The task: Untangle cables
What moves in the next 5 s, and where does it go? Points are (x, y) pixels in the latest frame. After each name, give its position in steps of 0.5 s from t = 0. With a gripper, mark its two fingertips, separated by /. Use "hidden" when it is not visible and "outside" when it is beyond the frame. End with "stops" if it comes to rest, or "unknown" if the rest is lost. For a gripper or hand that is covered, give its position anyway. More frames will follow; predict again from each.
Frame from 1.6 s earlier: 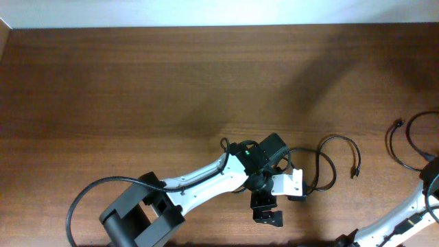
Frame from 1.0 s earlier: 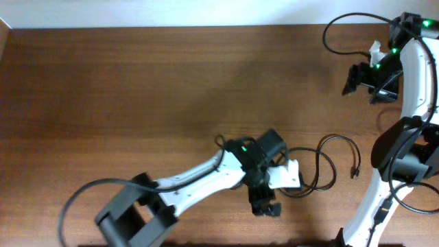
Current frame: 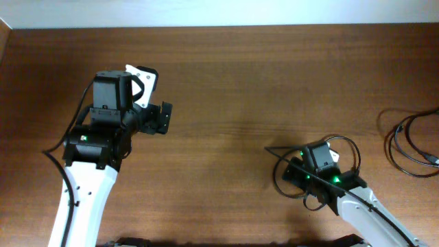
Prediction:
thin black USB cable: (318, 167) (317, 170) (314, 170) (307, 166) (299, 161) (354, 112) (381, 119) (385, 118) (385, 117) (385, 114) (381, 112)
robot's left gripper: (129, 98)/(167, 108) (130, 99)/(167, 108) (131, 99)/(168, 108) (131, 99)/(168, 108) (131, 99)/(168, 109) (131, 102)/(168, 111) (132, 107)/(168, 116) (134, 112)/(170, 122) stops
robot's right gripper: (289, 170)/(314, 184) (297, 160)/(317, 183) (303, 169)/(326, 194) (300, 172)/(322, 195) (307, 163)/(307, 163) (418, 88)/(418, 88) outside (359, 140)/(386, 163) (366, 150)/(386, 177) (369, 157)/(381, 175) (362, 157)/(362, 157)

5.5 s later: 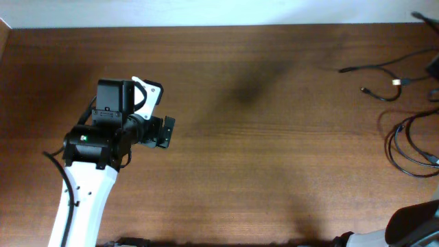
thin black USB cable: (400, 76) (409, 100) stops
robot's left gripper: (135, 115)/(171, 126) (135, 115)/(171, 126) (117, 113)/(158, 125) (53, 183)/(112, 184) outside/(50, 226) outside/(37, 240) outside/(38, 239) outside/(37, 239) outside/(34, 241) outside/(33, 241) (106, 156)/(150, 158)
robot's right gripper: outside outside outside (361, 208)/(421, 208) outside (328, 198)/(374, 186) (305, 178)/(338, 155) (297, 178)/(325, 156) (300, 175)/(329, 154) (287, 182)/(313, 155) (287, 182)/(313, 155)

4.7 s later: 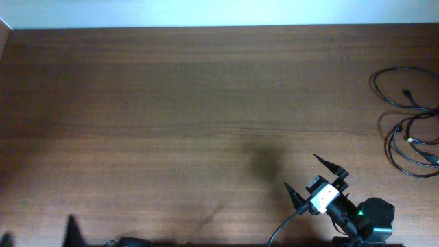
robot's left gripper: (13, 229)/(73, 212) (138, 134)/(174, 140) (121, 144)/(156, 145) (118, 152)/(153, 150) stops
robot's right gripper: (287, 182)/(313, 155) (287, 182)/(313, 155) (287, 182)/(313, 155) (287, 182)/(313, 155) (287, 182)/(313, 155) (300, 161)/(334, 141) (333, 145)/(367, 152) (326, 145)/(359, 151) (320, 149)/(357, 149) stops

